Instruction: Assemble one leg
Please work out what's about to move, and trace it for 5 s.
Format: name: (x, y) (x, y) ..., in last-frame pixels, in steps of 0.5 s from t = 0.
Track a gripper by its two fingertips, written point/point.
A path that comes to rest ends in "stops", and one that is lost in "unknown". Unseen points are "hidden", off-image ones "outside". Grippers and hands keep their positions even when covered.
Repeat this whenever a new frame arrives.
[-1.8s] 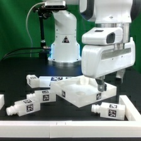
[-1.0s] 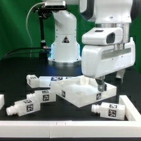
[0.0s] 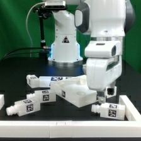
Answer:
white table leg: (110, 111) (110, 111) (107, 106) (108, 87) (110, 76) (117, 74) (124, 75) (123, 81) (122, 86) stops
gripper: (104, 102)/(110, 95) (111, 114)/(117, 106) (112, 111)/(115, 108) (107, 86)/(110, 84) (111, 78)/(114, 77) (123, 72)/(127, 71) (126, 73)/(130, 71) (124, 86)/(128, 83) (122, 87)/(128, 84) (108, 69)/(117, 66) (103, 68)/(112, 65)

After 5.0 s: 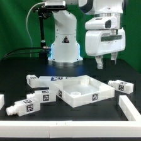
white table leg: (122, 86) (122, 86) (122, 86) (122, 86) (122, 86) (122, 86) (122, 86) (122, 86) (123, 86) (125, 85) (125, 85)
white square tabletop: (81, 90) (81, 90) (81, 90) (81, 90) (81, 90) (81, 90) (81, 90) (83, 90) (81, 87) (80, 80) (82, 76)
gripper: (103, 68)/(112, 65) (81, 72)/(92, 68) (76, 75)/(88, 71) (62, 82)/(75, 77) (60, 89)/(73, 84) (59, 91)/(72, 85) (60, 94)/(73, 89) (61, 95)/(72, 90) (65, 93)/(67, 92) (61, 84)/(62, 83) (61, 78)/(62, 78)

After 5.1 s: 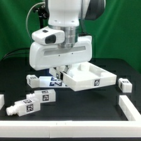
white square tabletop: (82, 76) (84, 78) (85, 81) (86, 97) (95, 106) (99, 110) (99, 111) (98, 109) (97, 108) stops
gripper: (61, 78)/(62, 78) (58, 77)/(60, 77) (55, 81)/(56, 81) (55, 94)/(56, 94) (65, 106)/(67, 106) (66, 108)/(68, 108) (66, 112)/(68, 112) (66, 100)/(85, 100) (68, 87)/(92, 88) (69, 87)/(93, 88) (99, 78)/(122, 79)

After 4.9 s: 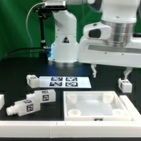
white table leg: (125, 85) (125, 85) (125, 85) (125, 85) (125, 85) (125, 85) (125, 85) (122, 80) (119, 72) (118, 69) (115, 72)
gripper: (98, 77)/(121, 79) (100, 78)/(122, 80) (113, 76)/(134, 78) (114, 77)/(134, 79) (114, 76)/(134, 79) (120, 81)/(139, 84) (118, 83)/(137, 86) (121, 85)/(132, 87) (113, 71)/(123, 71) (117, 72)/(127, 72) (111, 68)/(122, 66)

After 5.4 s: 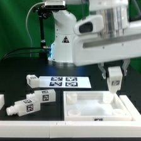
white table leg: (115, 80) (111, 89) (121, 91) (120, 95) (121, 99) (121, 101) (121, 101) (121, 101) (121, 101) (122, 101) (123, 102)
white square tabletop: (96, 107) (96, 107) (96, 107) (96, 107) (96, 108) (96, 108) (96, 108) (96, 108) (97, 108) (99, 108) (99, 110)
gripper: (109, 78)/(120, 76) (106, 83)/(117, 81) (116, 84)/(127, 83) (116, 87)/(127, 86) (114, 93)/(125, 92) (115, 94)/(127, 93) (113, 90)/(138, 87) (114, 94)/(140, 90) (118, 96)/(134, 94) (116, 97)/(128, 98) (124, 95)/(132, 99)

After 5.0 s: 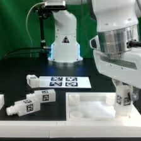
gripper: (124, 95)/(132, 99) (111, 97)/(136, 100) (106, 98)/(133, 96) (116, 97)/(133, 97) (118, 97)/(130, 98) (122, 96)/(127, 100) (114, 95)/(137, 99) (110, 99)/(137, 97) (118, 98)/(131, 98) (118, 97)/(127, 100) (117, 97)/(127, 101)

